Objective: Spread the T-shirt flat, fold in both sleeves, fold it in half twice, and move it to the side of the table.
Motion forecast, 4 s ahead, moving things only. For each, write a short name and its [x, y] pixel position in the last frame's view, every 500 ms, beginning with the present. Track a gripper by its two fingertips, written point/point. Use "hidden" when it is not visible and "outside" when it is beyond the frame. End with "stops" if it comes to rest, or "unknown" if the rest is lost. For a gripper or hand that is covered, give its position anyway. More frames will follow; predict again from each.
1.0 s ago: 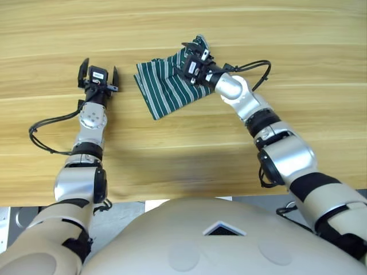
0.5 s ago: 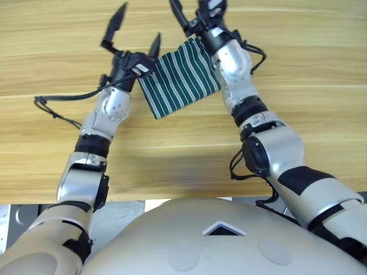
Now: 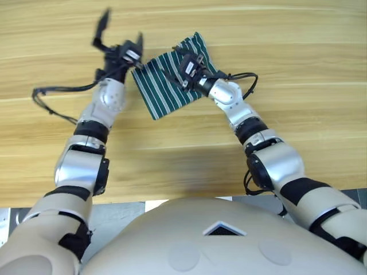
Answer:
green striped T-shirt: [176, 77] [184, 73] [297, 84] [346, 91] [347, 92] [346, 92] stops
left gripper: [109, 9]/[141, 32] [40, 14]/[85, 15] [79, 27]/[116, 25] [113, 31]/[141, 30] [128, 42]/[152, 43] [134, 50]/[161, 52] [128, 51]/[158, 52] [115, 52]/[145, 51] [107, 53]/[138, 50]
right gripper: [161, 70]/[173, 48] [169, 73]/[182, 57] [286, 82]/[302, 72] [272, 34]/[296, 31] [216, 35]/[244, 29] [206, 59]/[234, 50] [205, 58]/[233, 49] [203, 54]/[230, 45] [202, 52]/[228, 43]

